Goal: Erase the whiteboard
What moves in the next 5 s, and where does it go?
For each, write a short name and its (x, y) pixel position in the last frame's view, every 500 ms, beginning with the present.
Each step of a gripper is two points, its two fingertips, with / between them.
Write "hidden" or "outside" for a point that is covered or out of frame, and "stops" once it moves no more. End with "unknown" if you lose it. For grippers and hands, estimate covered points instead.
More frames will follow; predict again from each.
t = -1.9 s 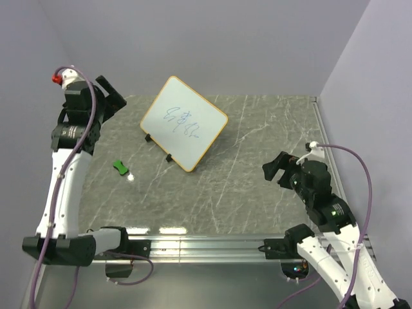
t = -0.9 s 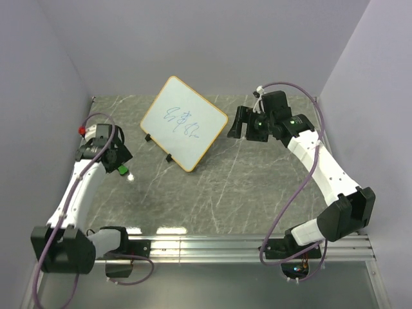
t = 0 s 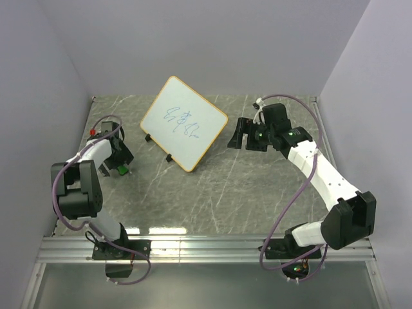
green eraser: (120, 167) (121, 167) (122, 167) (130, 139) (169, 121) (191, 125) (193, 135) (196, 134) (183, 141) (191, 131) (201, 122)
robot's left gripper: (110, 174)/(127, 164) (119, 171)/(127, 166) (123, 166)/(123, 166) (129, 138)/(130, 138) (177, 120)/(178, 120) (210, 118)/(211, 118) (187, 145)/(188, 145) (205, 136)/(205, 135) (194, 142)/(194, 141) (189, 136)/(190, 136) (208, 121)/(209, 121)
robot's right gripper: (229, 145)/(246, 147) (229, 140)/(246, 143) (224, 123)/(239, 127) (217, 103)/(228, 110) (211, 122)/(211, 122) (213, 124)/(213, 124) (213, 125)/(214, 125) (214, 124)/(214, 124) stops

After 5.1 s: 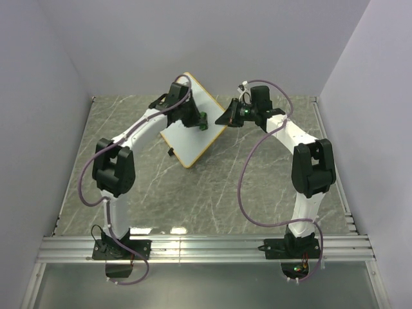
green eraser: (203, 121) (176, 131) (195, 117) (186, 112) (197, 108) (174, 120) (196, 103) (186, 106) (171, 111) (191, 100) (163, 112)
robot's left gripper: (203, 123)/(204, 123) (178, 132)/(179, 132) (211, 112)/(211, 112) (173, 125)/(174, 125) (201, 108)/(202, 108) (172, 125)/(173, 125) (201, 104)/(202, 104) (179, 112)/(179, 111) (171, 114)/(171, 113) (197, 102)/(197, 102) (164, 116)/(164, 116)
robot's right gripper: (216, 123)/(216, 123) (215, 123)/(215, 123) (214, 123)/(214, 124) (214, 125)/(214, 125) (213, 125)/(213, 125) (213, 125)/(213, 125) (212, 125)/(212, 125) (213, 125)/(213, 125) (212, 127)/(212, 127) stops

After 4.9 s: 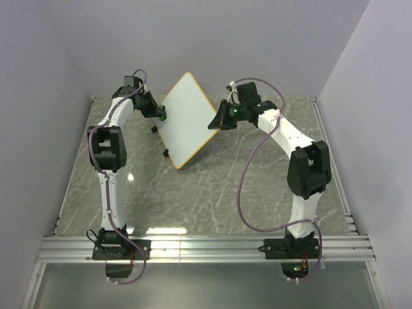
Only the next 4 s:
green eraser: (162, 113) (177, 109) (193, 114) (167, 132) (170, 129) (131, 157) (130, 171) stops
robot's left gripper: (165, 116)/(165, 115) (167, 114)/(167, 114) (195, 119)/(195, 118) (169, 135)/(169, 135) (171, 132)/(171, 131) (129, 160)/(133, 158) (121, 179)/(138, 169) (116, 161)/(133, 150) (122, 167)/(139, 156)
robot's right gripper: (210, 129)/(210, 129) (208, 129)/(208, 129) (208, 130)/(208, 130) (207, 130)/(208, 130) (207, 129)/(207, 129) (203, 133)/(212, 135) (215, 125)/(229, 127) (233, 133)/(247, 137) (242, 148)/(253, 151)

